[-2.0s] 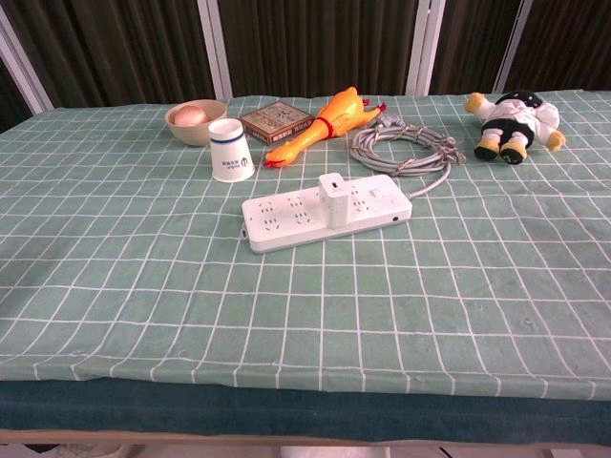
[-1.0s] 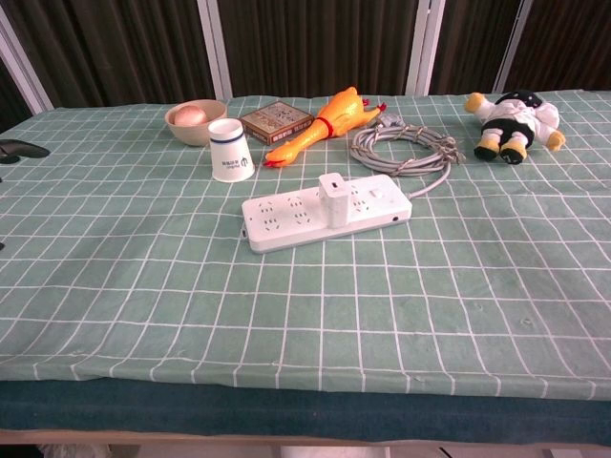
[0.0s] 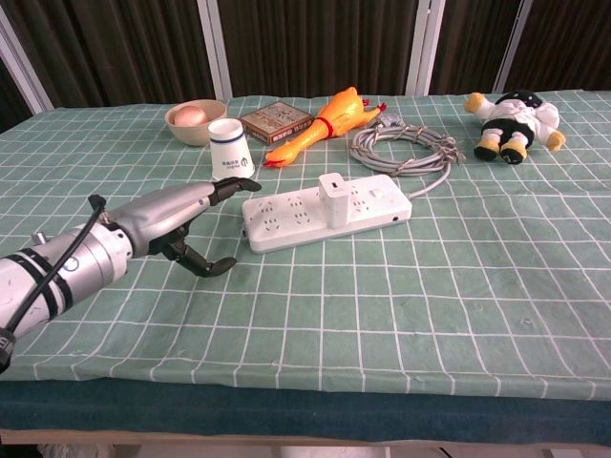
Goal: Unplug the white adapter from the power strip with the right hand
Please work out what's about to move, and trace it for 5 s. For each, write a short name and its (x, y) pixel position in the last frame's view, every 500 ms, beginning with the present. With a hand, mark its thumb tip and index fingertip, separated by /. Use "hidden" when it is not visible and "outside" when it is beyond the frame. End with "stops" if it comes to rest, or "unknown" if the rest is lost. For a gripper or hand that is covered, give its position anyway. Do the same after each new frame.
white adapter: (334, 200) (334, 200) (334, 200) (334, 200) (334, 200) (331, 202) (330, 198) (327, 198) (326, 203) (321, 204) (317, 204)
white power strip: (327, 213) (327, 213) (327, 213) (327, 213) (327, 213) (325, 215) (323, 212) (320, 213) (320, 217) (317, 218) (314, 218)
left robot hand: (235, 260)/(261, 187) (262, 251)/(282, 181) (303, 251)/(320, 181) (296, 244)/(309, 178) (294, 248)/(304, 181) (292, 250)/(302, 196) (288, 244)/(300, 190) (284, 245)/(296, 191) (285, 250)/(296, 197) (282, 252)/(292, 200) (278, 253)/(289, 201)
right robot hand: outside outside outside outside outside (609, 186)/(559, 88) (452, 230)/(390, 121) (384, 237)/(336, 149) (334, 246)/(291, 168) (313, 245)/(272, 176) (305, 243)/(271, 182)

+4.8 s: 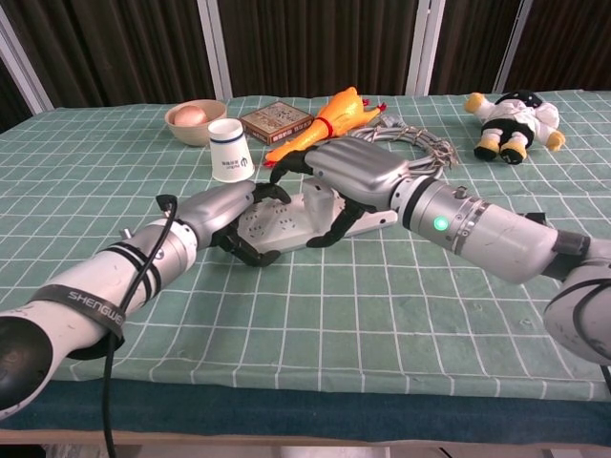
white adapter: (318, 204) (316, 204) (314, 203) (313, 202) (314, 201) (316, 195) (324, 177) (354, 158) (410, 152) (439, 160) (483, 174)
white power strip: (315, 218) (313, 218) (312, 216) (311, 215) (311, 215) (311, 213) (311, 212) (315, 219) (323, 235) (321, 240) (321, 240)
left robot hand: (279, 253)/(289, 201) (277, 253)/(288, 201) (276, 252)/(286, 200) (275, 251)/(284, 199) (274, 251)/(283, 199) (271, 252)/(281, 199) (267, 252)/(278, 198) (270, 260)/(280, 198) (282, 281)/(298, 214) (278, 270)/(293, 198) (179, 208)/(198, 124)
right robot hand: (307, 244)/(271, 181) (302, 241)/(270, 183) (301, 238)/(272, 179) (305, 234)/(280, 180) (307, 232)/(291, 188) (308, 226)/(297, 185) (308, 208)/(304, 171) (332, 190)/(334, 155) (386, 185)/(388, 148) (415, 196)/(415, 157) (465, 211)/(456, 173)

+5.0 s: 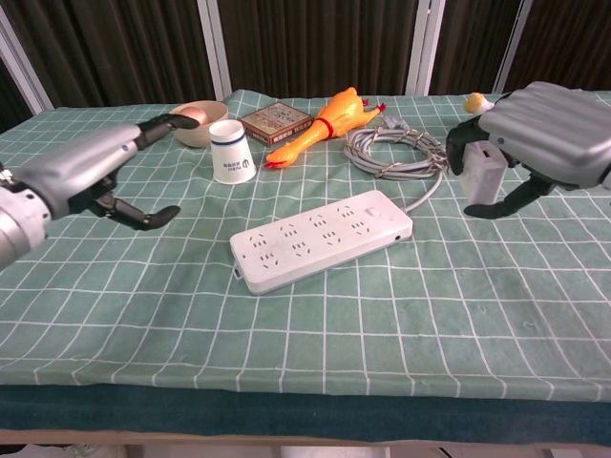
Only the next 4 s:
white adapter: (483, 174) (491, 213) (540, 239) (521, 243) stops
left robot hand: (179, 208)/(198, 124) (90, 236)/(112, 160) (79, 233)/(104, 156) (78, 236)/(104, 160) (74, 226)/(101, 149) outside outside outside outside
right robot hand: (465, 211)/(456, 173) (486, 249)/(468, 216) (542, 270)/(518, 239) (571, 283)/(488, 226) (557, 266)/(473, 170) outside outside outside outside

